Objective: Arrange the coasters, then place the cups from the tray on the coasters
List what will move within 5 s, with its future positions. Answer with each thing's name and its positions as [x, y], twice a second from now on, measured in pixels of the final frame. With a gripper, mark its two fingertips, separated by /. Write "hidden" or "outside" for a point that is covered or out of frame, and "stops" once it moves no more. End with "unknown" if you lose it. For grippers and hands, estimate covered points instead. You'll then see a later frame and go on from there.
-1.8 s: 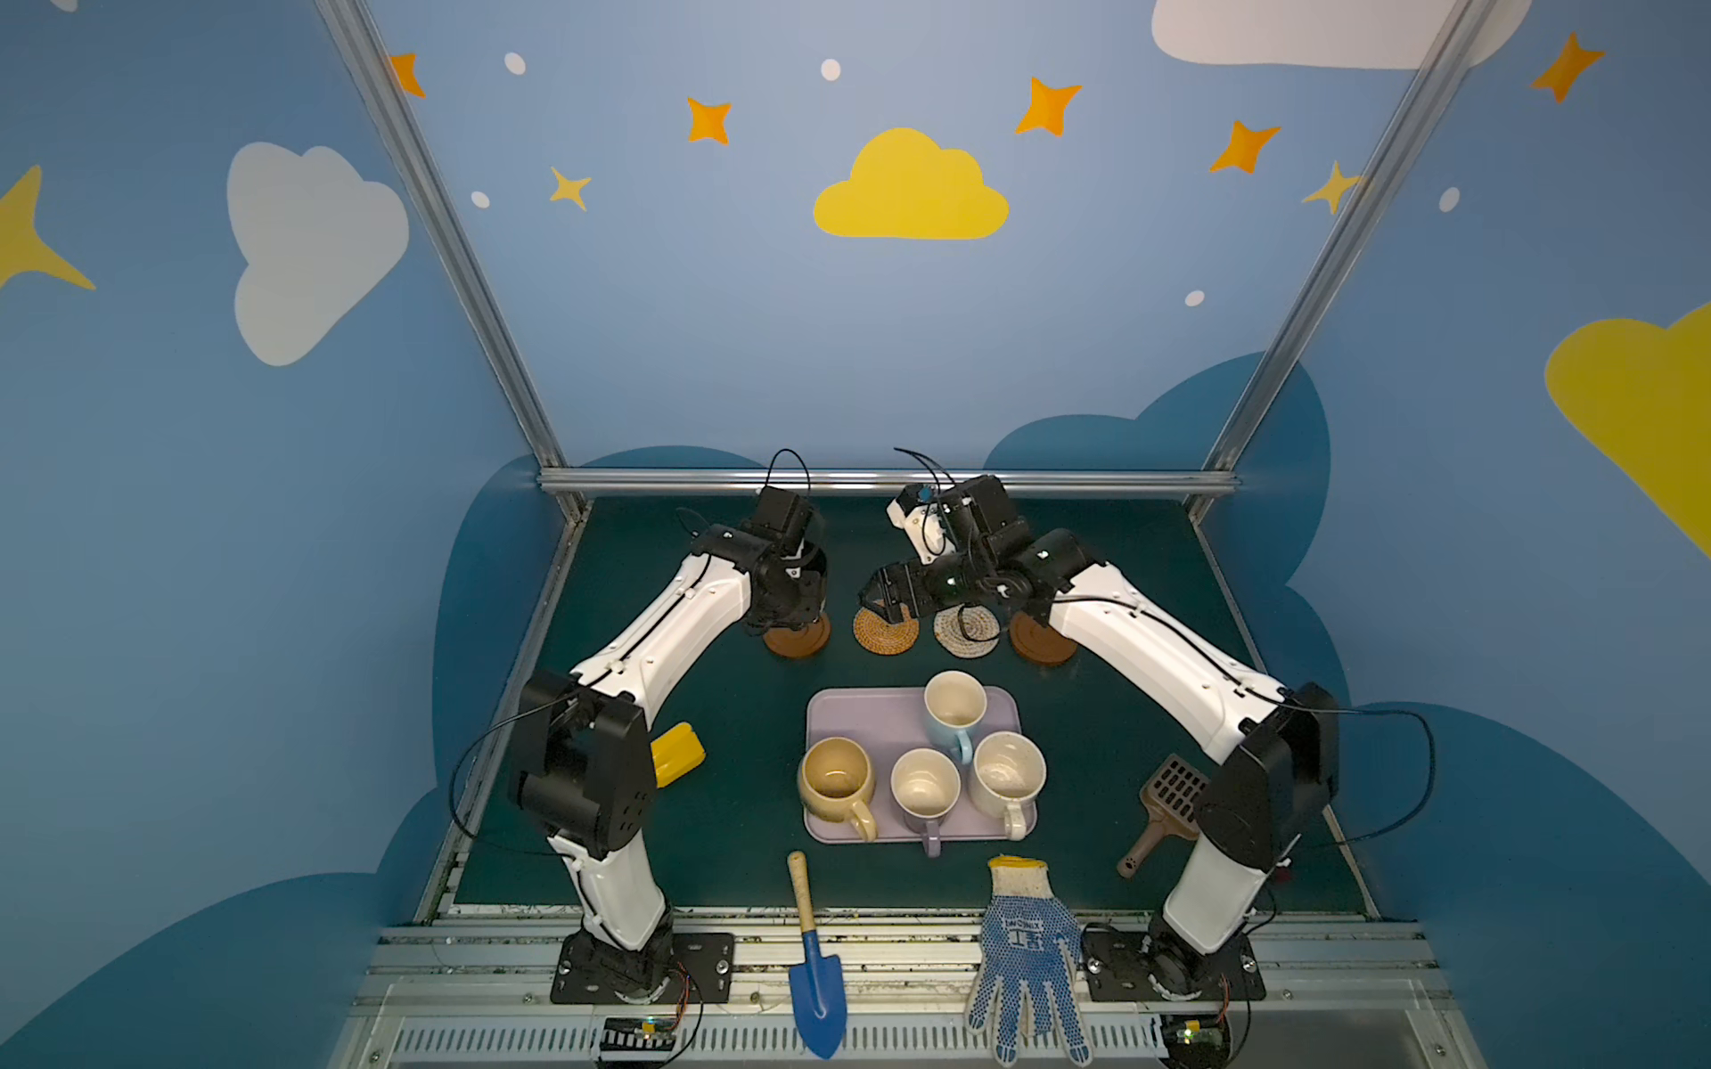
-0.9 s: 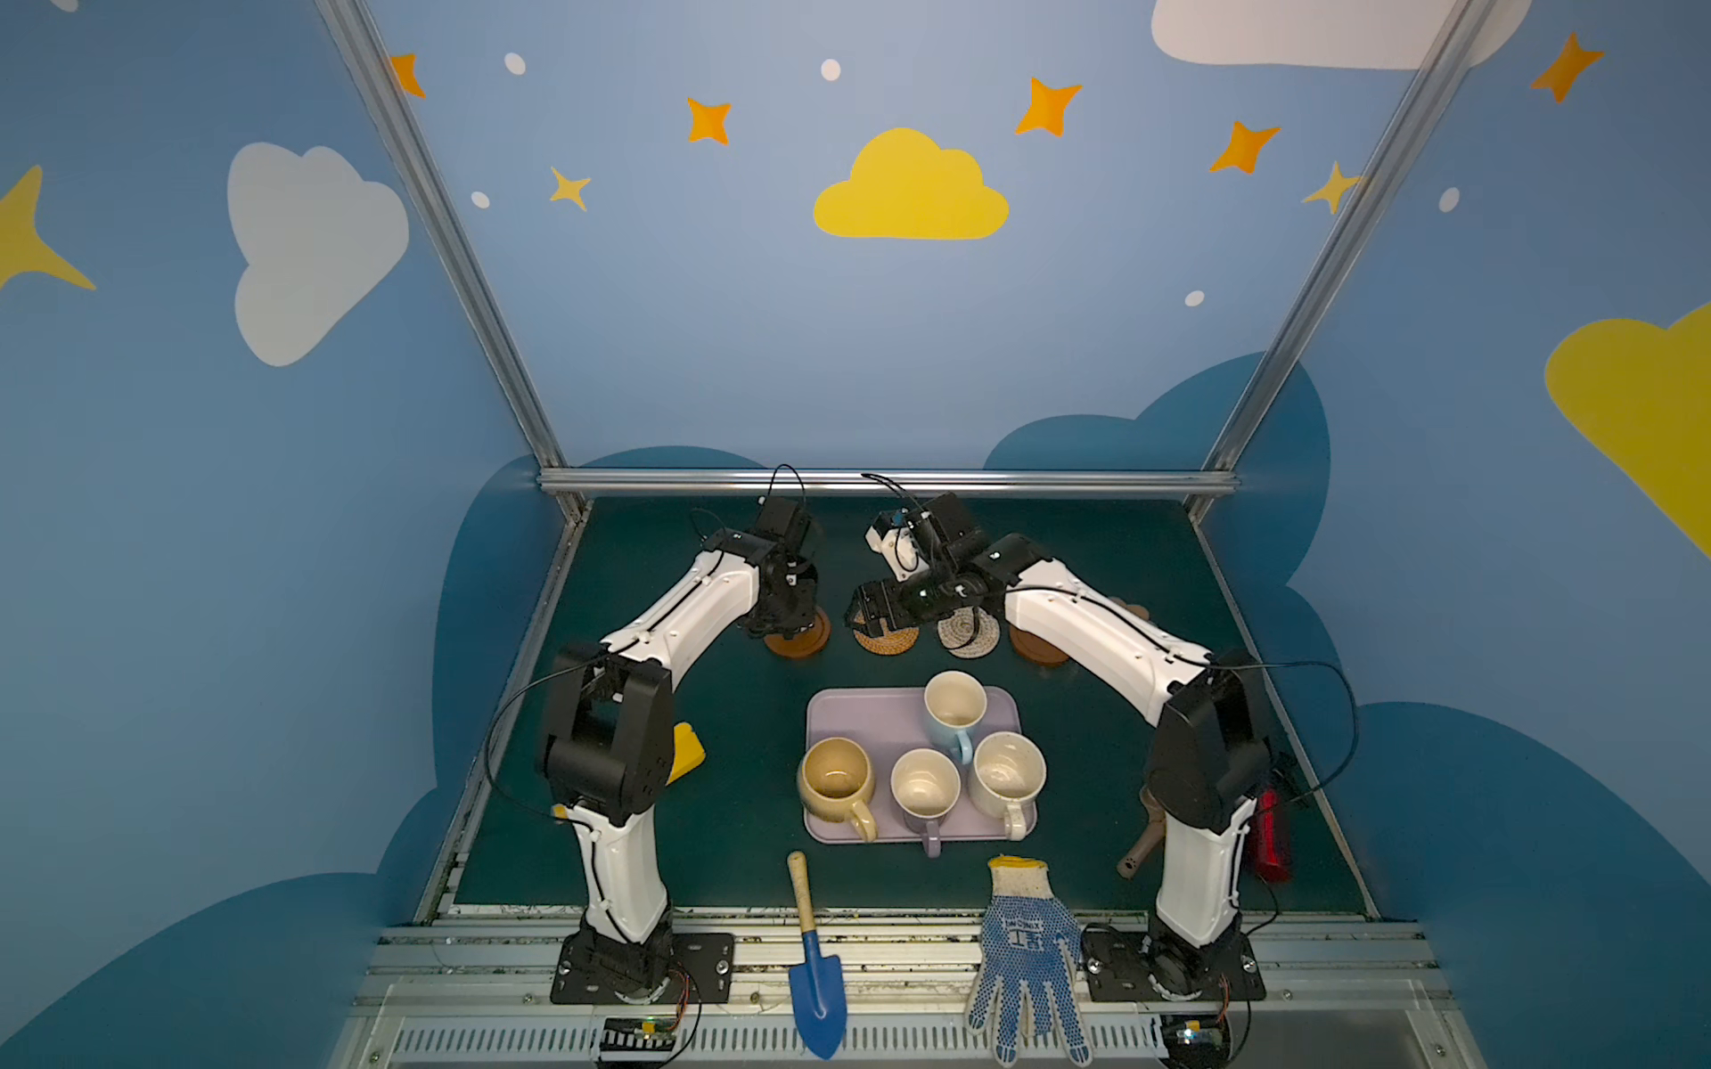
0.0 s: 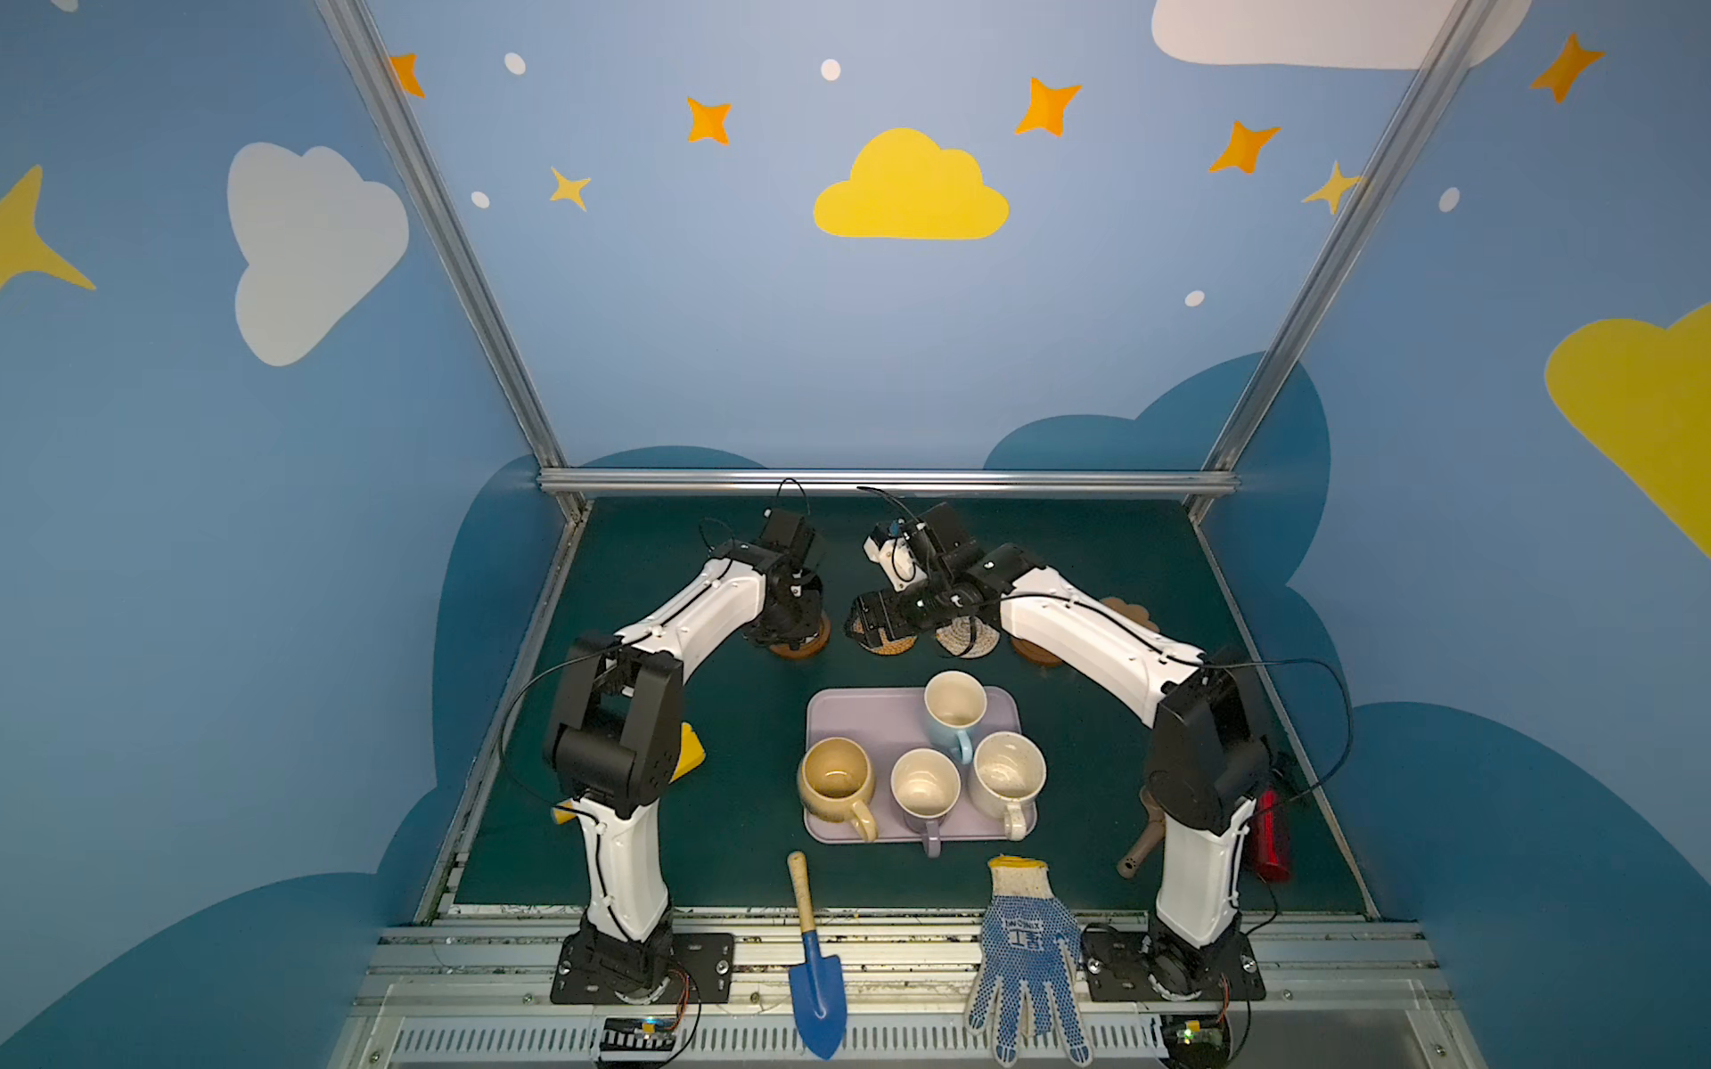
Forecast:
robot's left gripper: [790, 634]/[798, 634] [789, 634]/[797, 634] [791, 635]/[798, 635] [786, 635]/[799, 635] [770, 639]/[810, 639] [753, 610]/[818, 603] [777, 607]/[838, 595] [815, 638]/[866, 626] [833, 668]/[879, 660] [854, 691]/[898, 684] [859, 696]/[904, 686]
robot's right gripper: [846, 631]/[892, 617] [846, 630]/[892, 617] [847, 631]/[893, 618] [848, 634]/[894, 620] [848, 634]/[895, 620] [856, 628]/[904, 614] [888, 641]/[939, 623] [919, 681]/[972, 661] [939, 720]/[994, 703] [944, 725]/[991, 710] [946, 736]/[981, 726]

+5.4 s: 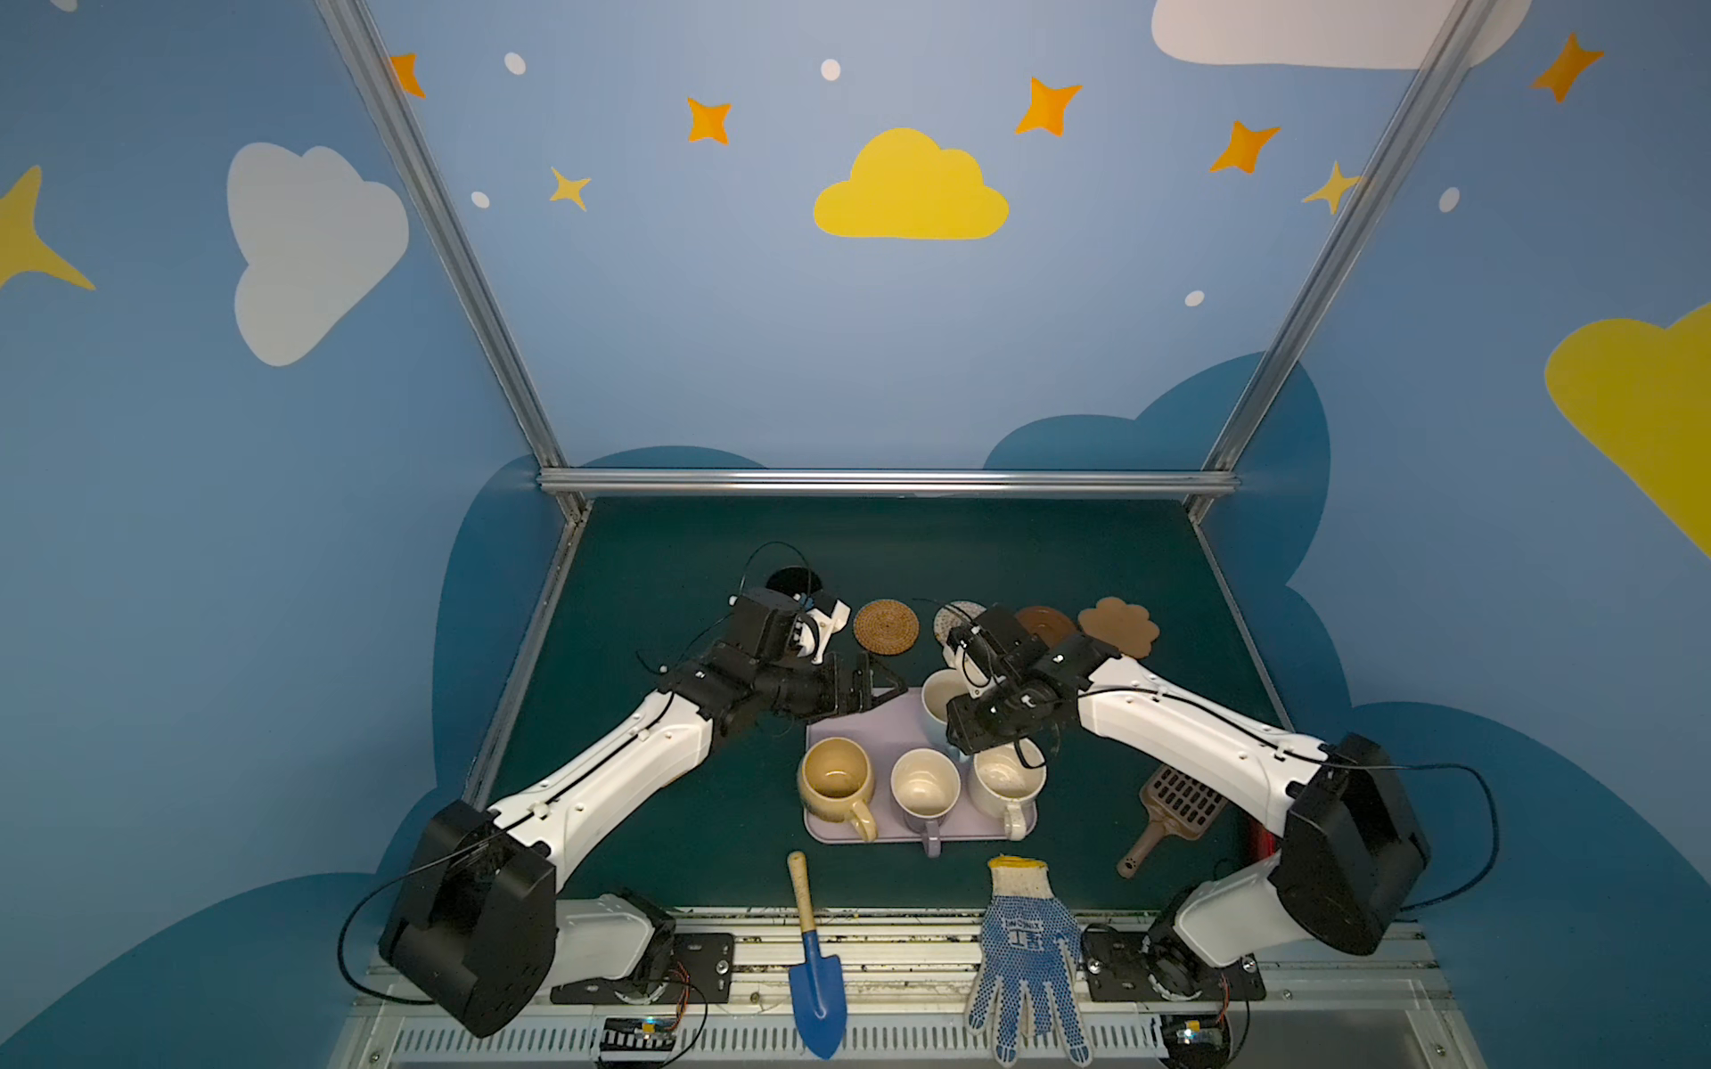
light blue mug: [952, 711] [944, 706] [938, 700] [936, 698] [936, 697] [935, 692] [930, 662] [915, 616] [905, 607] [895, 598] [889, 600]
robot's left gripper: [860, 698]/[905, 688] [858, 695]/[905, 687] [854, 698]/[903, 686] [856, 696]/[904, 679] [857, 704]/[905, 687] [857, 695]/[904, 676] [857, 684]/[902, 661] [839, 642]/[880, 613] [828, 631]/[867, 597] [805, 622]/[844, 585] [798, 628]/[839, 591]
robot's right gripper: [949, 738]/[975, 730] [944, 738]/[966, 731] [939, 740]/[959, 731] [940, 737]/[949, 733] [940, 735]/[947, 733] [942, 729]/[949, 727] [933, 695]/[939, 693] [923, 653]/[930, 652] [904, 630]/[911, 629] [892, 623]/[899, 623] [889, 630]/[896, 630]

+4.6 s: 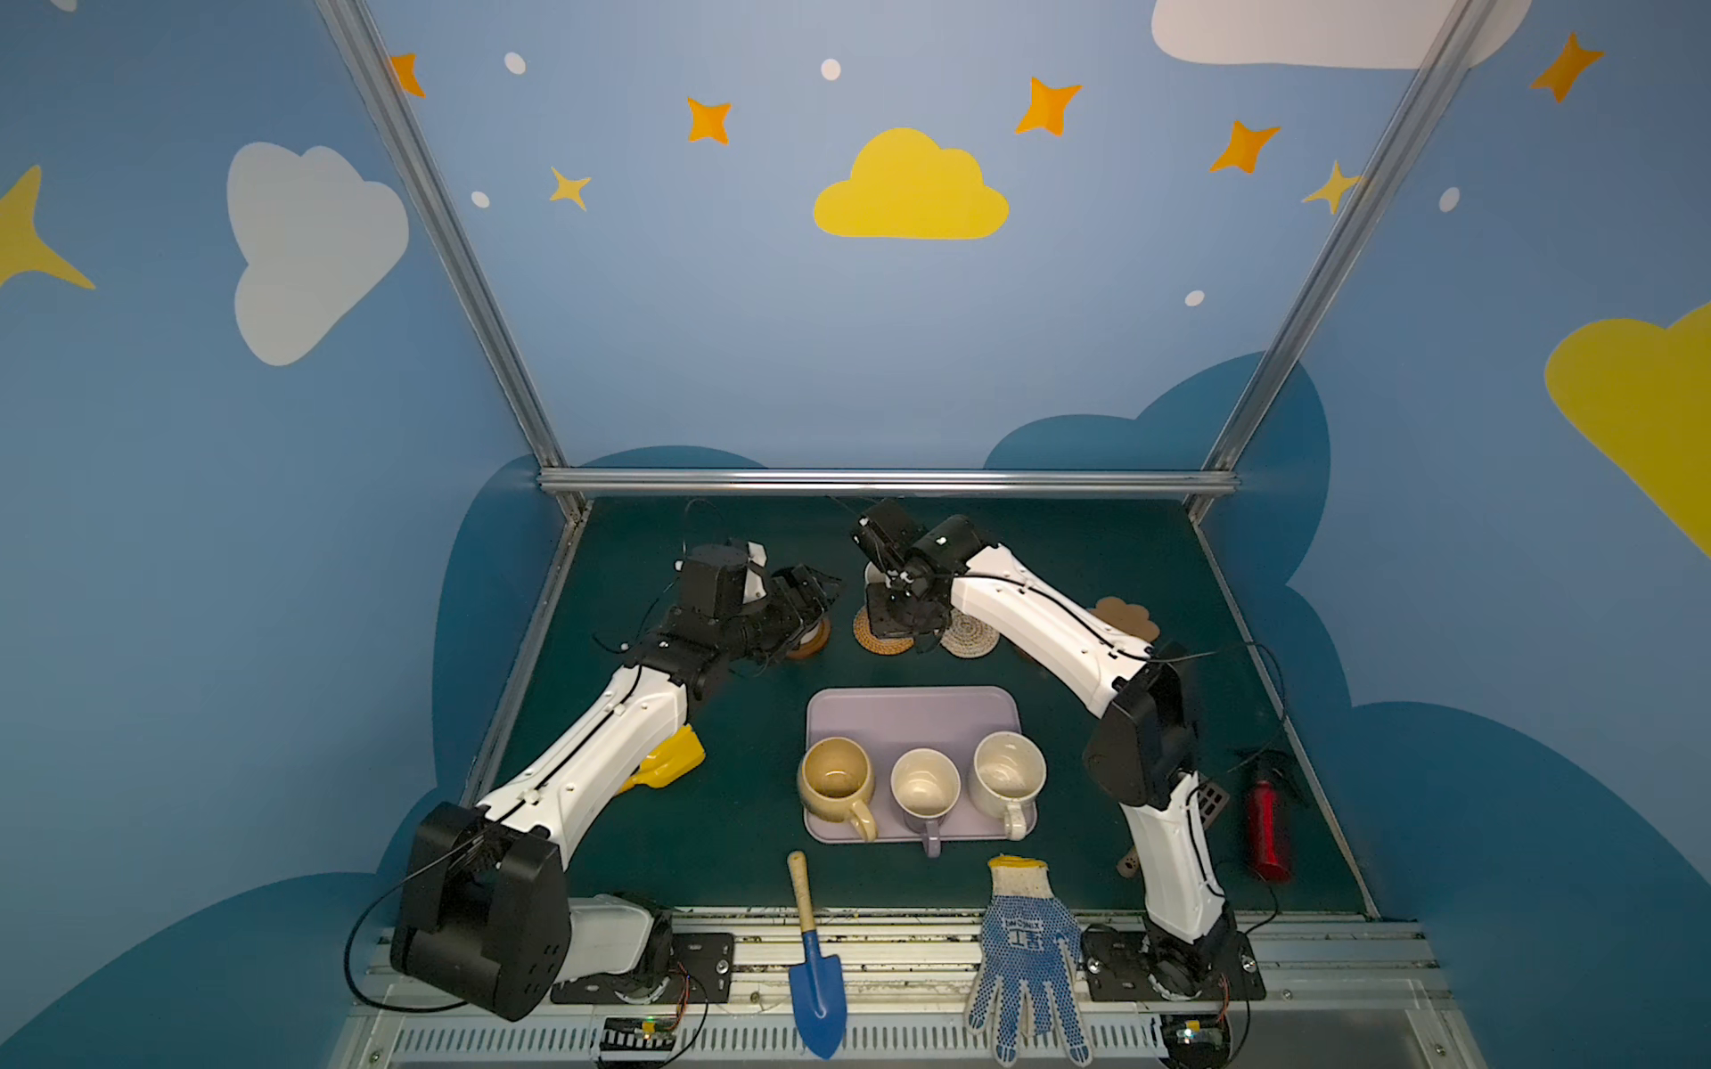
robot's left gripper: [805, 624]/[844, 586] [797, 632]/[838, 595] [791, 636]/[834, 601] [787, 638]/[831, 602] [787, 639]/[831, 604] [787, 647]/[830, 611] [786, 648]/[829, 612] [783, 644]/[826, 608] [782, 673]/[837, 646] [792, 747]/[862, 737] [795, 798]/[868, 790]
robot's right gripper: [892, 626]/[899, 625] [889, 630]/[895, 630] [888, 633]/[895, 632] [883, 626]/[890, 626] [883, 632]/[890, 631] [884, 633]/[891, 633] [884, 634]/[891, 633] [868, 636]/[905, 634] [874, 625]/[930, 622] [898, 643]/[957, 636] [914, 719]/[963, 706]

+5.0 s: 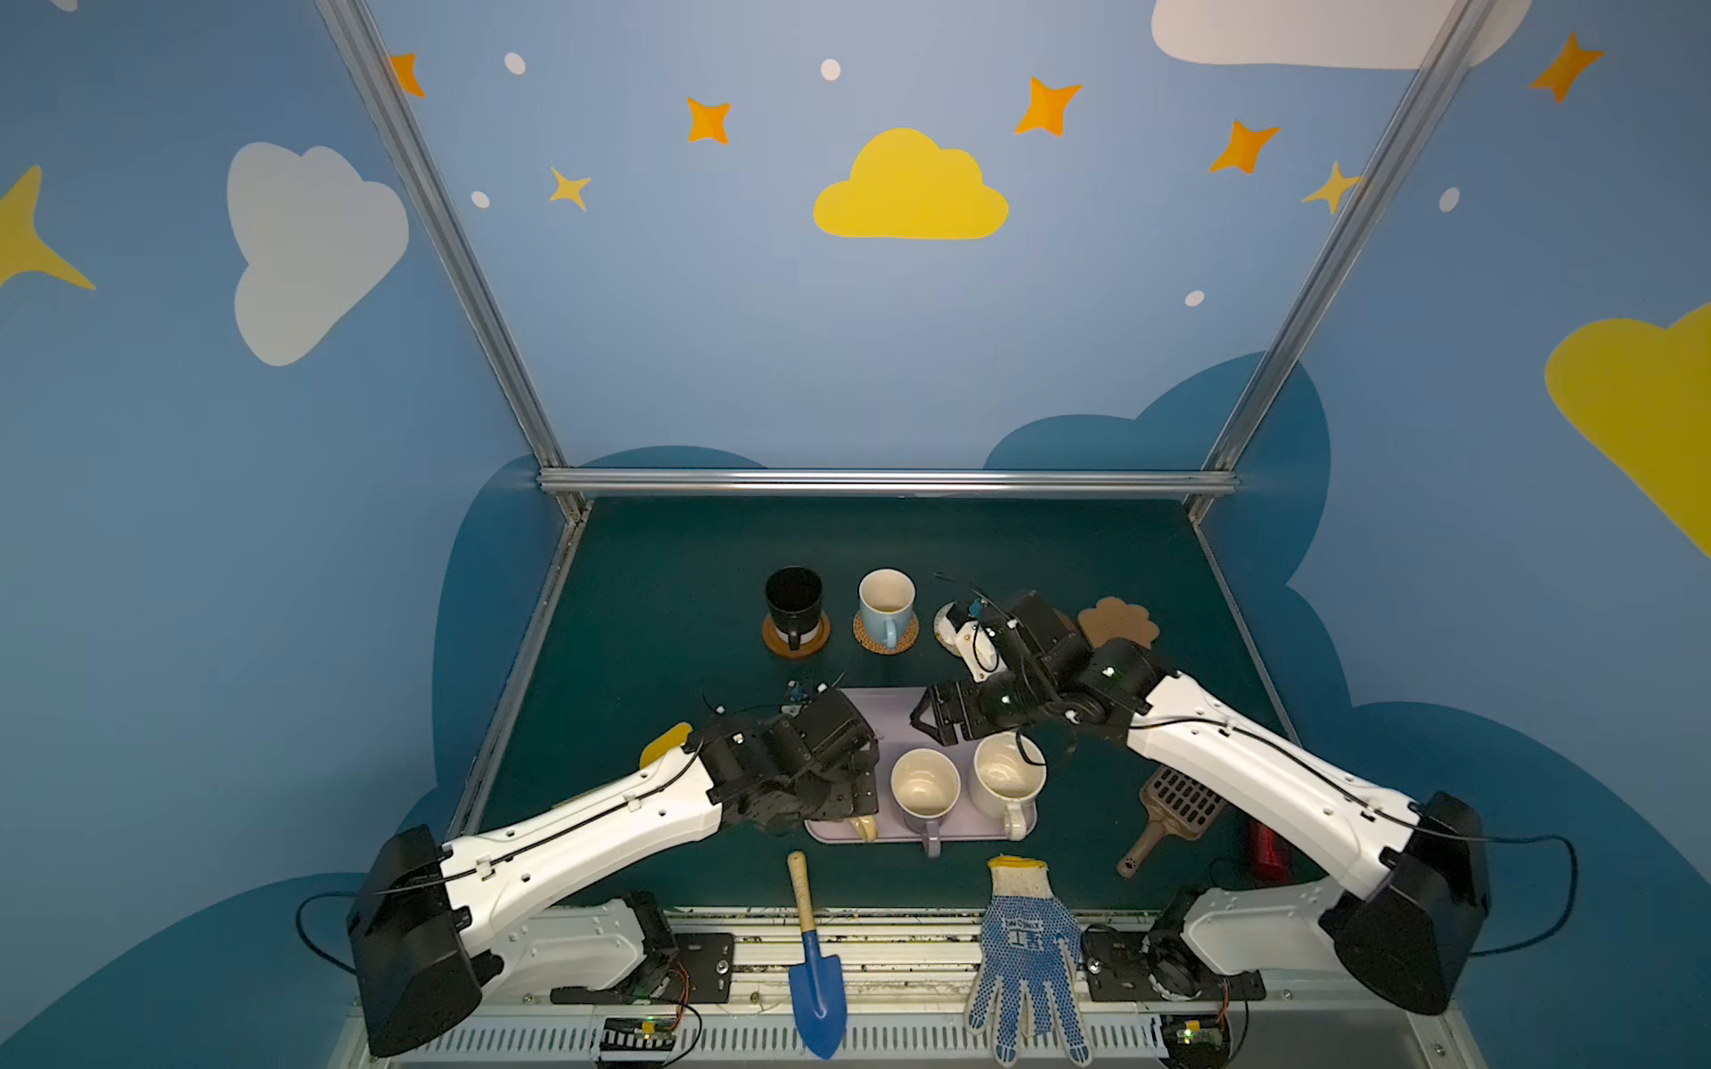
robot's left gripper: [795, 797]/[868, 790] [799, 807]/[872, 799] [800, 815]/[872, 810] [804, 829]/[862, 829] [822, 830]/[850, 831] [826, 833]/[844, 834] [829, 830]/[840, 831] [829, 818]/[839, 820] [827, 810]/[838, 811] [840, 763]/[851, 764] [874, 720]/[885, 722]
robot's right gripper: [914, 719]/[963, 706] [922, 728]/[970, 716] [932, 742]/[980, 730] [931, 739]/[978, 729] [924, 740]/[969, 729] [923, 754]/[963, 744] [923, 750]/[962, 741] [921, 756]/[959, 746] [921, 754]/[958, 743] [931, 737]/[969, 728] [956, 699]/[999, 695]

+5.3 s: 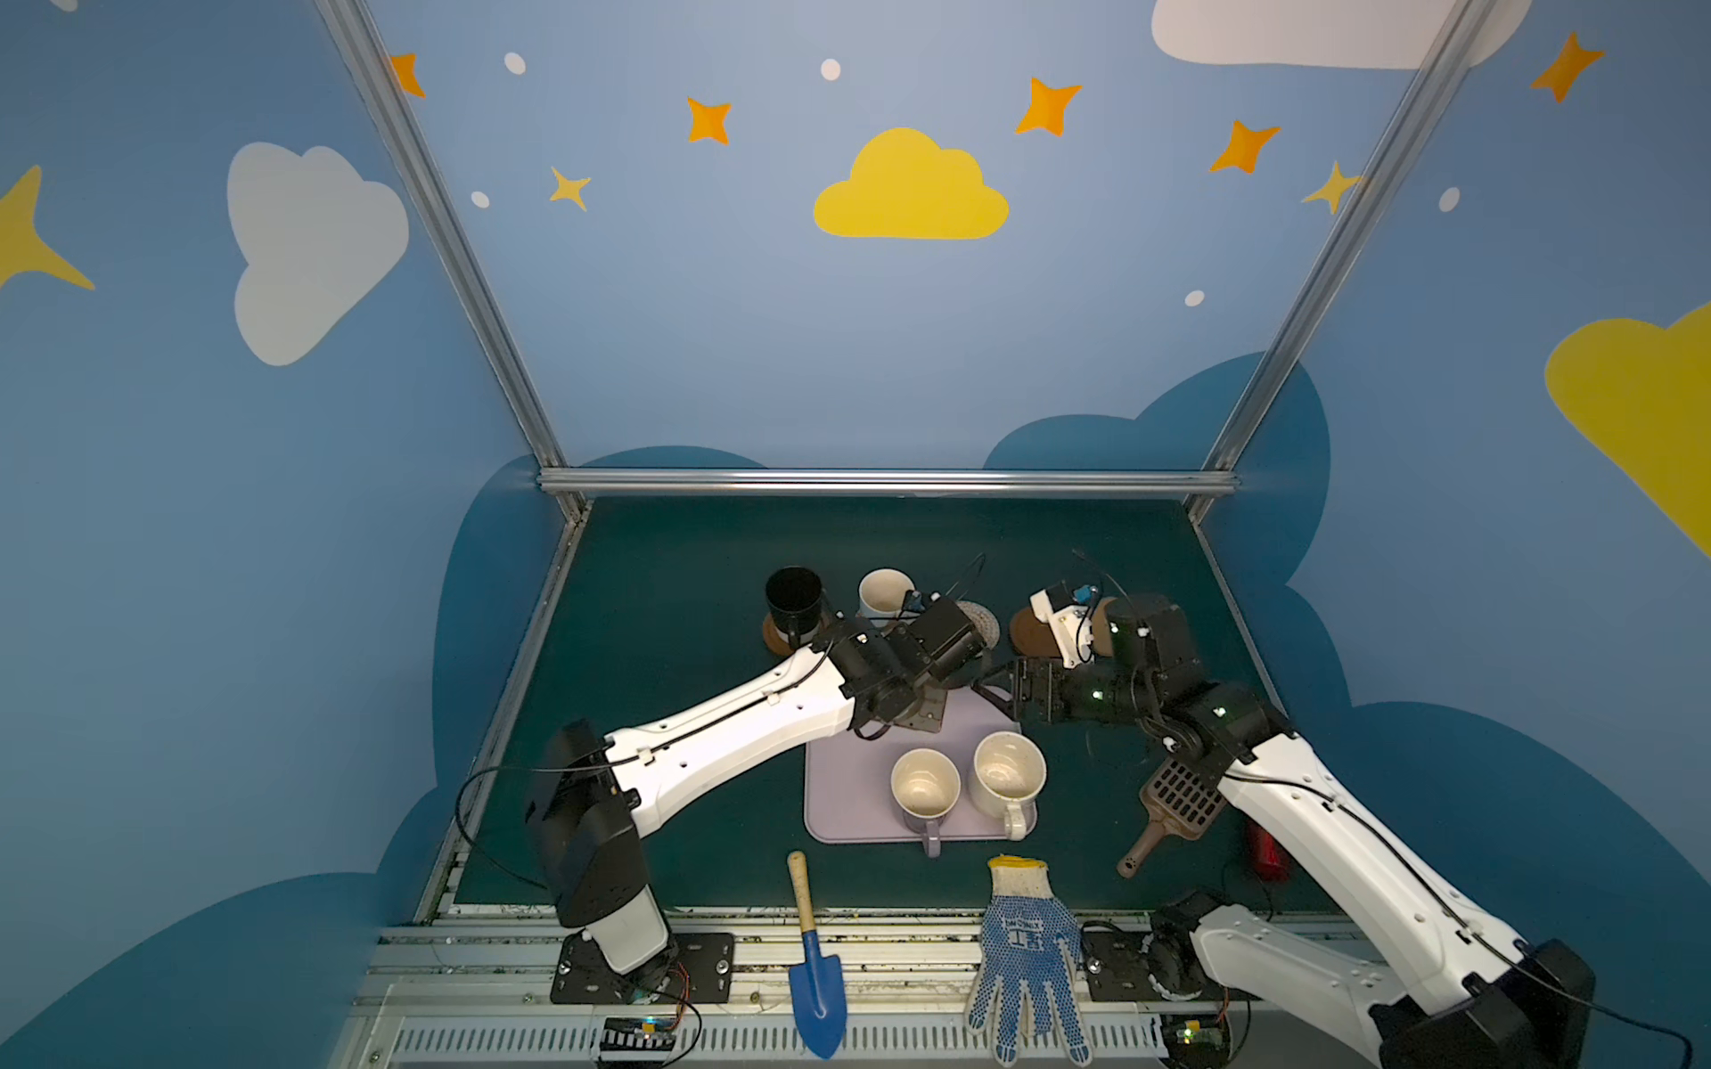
robot's left gripper: [900, 694]/[911, 696] [930, 664]/[940, 667] [957, 629]/[967, 631] [965, 633]/[974, 634] stops
robot's right gripper: [975, 681]/[1018, 679] [1008, 647]/[1053, 653] [1039, 628]/[1084, 644] [1040, 616]/[1081, 633] stops

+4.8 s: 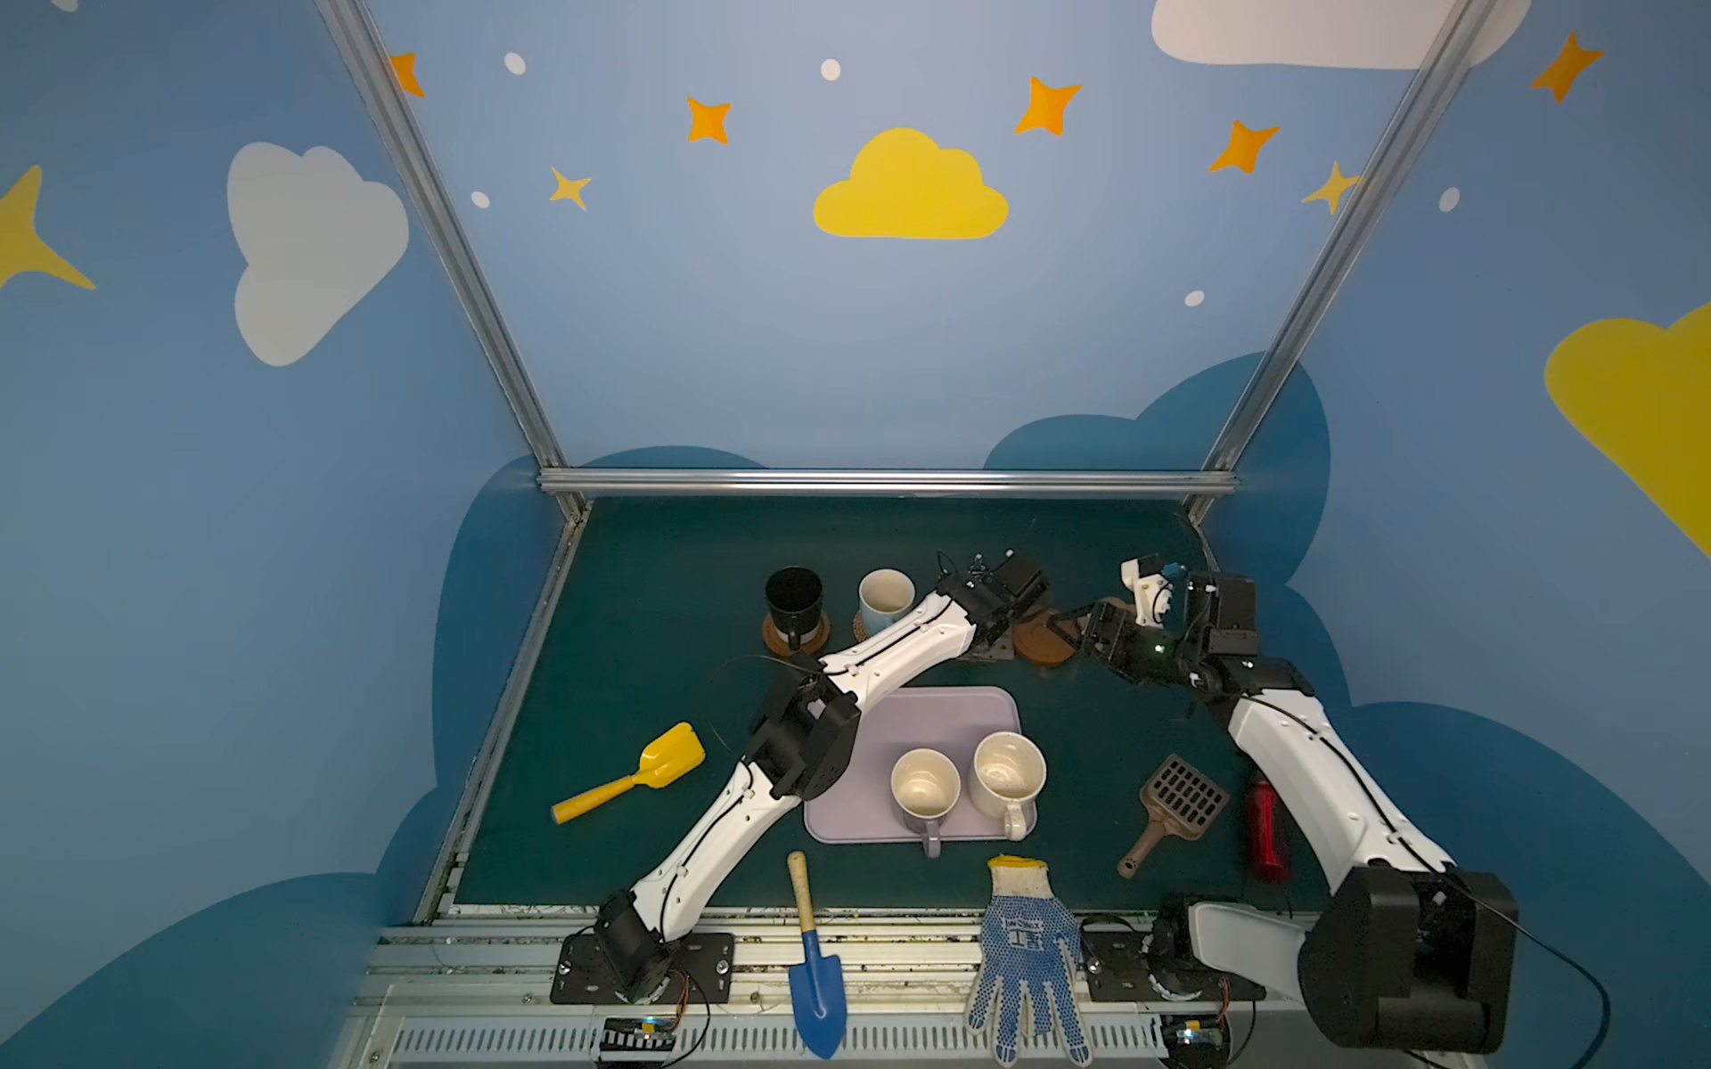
robot's left gripper: [967, 640]/[976, 640] [966, 641]/[974, 642] [962, 640]/[977, 641] [962, 638]/[980, 640] [966, 648]/[986, 649] [947, 626]/[1004, 626] [918, 606]/[986, 600] [867, 632]/[932, 623] [824, 694]/[890, 688] [809, 725]/[875, 718] [801, 746]/[867, 736]
robot's right gripper: [1052, 621]/[1084, 640] [1052, 622]/[1084, 641] [1051, 622]/[1083, 642] [1051, 622]/[1083, 642] [1052, 622]/[1083, 642] [1057, 619]/[1091, 640] [1017, 641]/[1058, 651] [963, 718]/[1011, 706] [928, 812]/[971, 788] [928, 841]/[959, 825] [920, 837]/[948, 822]

